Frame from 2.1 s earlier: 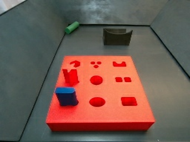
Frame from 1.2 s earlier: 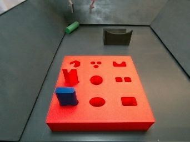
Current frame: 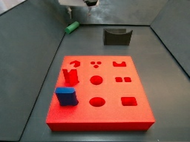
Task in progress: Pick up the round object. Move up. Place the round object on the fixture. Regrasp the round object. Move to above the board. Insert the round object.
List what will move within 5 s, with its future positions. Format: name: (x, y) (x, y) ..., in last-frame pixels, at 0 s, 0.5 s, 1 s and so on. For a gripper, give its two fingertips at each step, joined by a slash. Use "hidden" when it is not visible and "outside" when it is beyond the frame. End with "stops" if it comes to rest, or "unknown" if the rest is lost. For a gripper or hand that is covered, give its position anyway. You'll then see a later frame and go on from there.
green cylinder: (72, 27) (72, 27) (72, 27) (73, 27) (76, 28) (77, 28) (76, 29) (76, 26) (75, 22) (75, 17) (75, 12)
gripper: (87, 20)/(73, 19) (80, 23)/(66, 22) (81, 26)/(67, 24) (83, 30)/(70, 28) (84, 33)/(70, 31) (80, 32)/(74, 31) (79, 33)/(73, 32) (79, 31)/(73, 30) (79, 26)/(73, 25) (79, 20)/(73, 20) (79, 15)/(72, 15)

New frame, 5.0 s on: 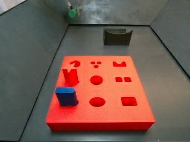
green cylinder: (75, 12) (73, 4) (77, 1) (85, 2) (92, 3) (100, 3) (108, 2) (116, 1) (119, 5) (118, 16) (117, 26)
gripper: (79, 15)/(72, 15) (78, 7)/(71, 7) outside (86, 2)/(78, 2) (97, 6)/(88, 6) (107, 8)/(98, 9) (115, 4)/(106, 5) (122, 3)/(112, 4) (127, 4)/(117, 4) (123, 19)/(115, 18) (122, 33)/(114, 33)

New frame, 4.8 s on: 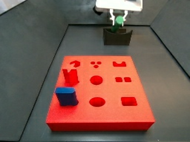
green cylinder: (117, 25) (117, 28) (117, 31) stops
gripper: (123, 28)/(115, 27) (126, 35)/(111, 34) (129, 25)/(111, 24) (132, 12)/(112, 10) (137, 1)/outside (136, 2)/outside (135, 1)/outside outside outside outside (127, 16)/(108, 15)

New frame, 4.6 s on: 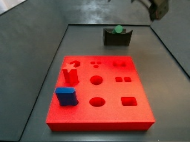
green cylinder: (117, 31) (117, 31) (117, 31) (117, 31) (116, 30) (118, 16) (119, 0) hidden hidden hidden (98, 0)
gripper: (131, 1)/(110, 0) (127, 18)/(108, 18) (125, 30)/(108, 30) (125, 31)/(109, 32) (121, 30)/(113, 30) (121, 15)/(113, 16) outside outside outside outside outside

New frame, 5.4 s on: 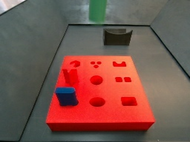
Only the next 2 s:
green cylinder: (99, 0) (100, 33) (103, 60) (99, 65) (95, 76)
gripper: outside (112, 32)/(94, 31) (112, 57)/(96, 56) (108, 62)/(93, 61) (103, 75)/(89, 74)

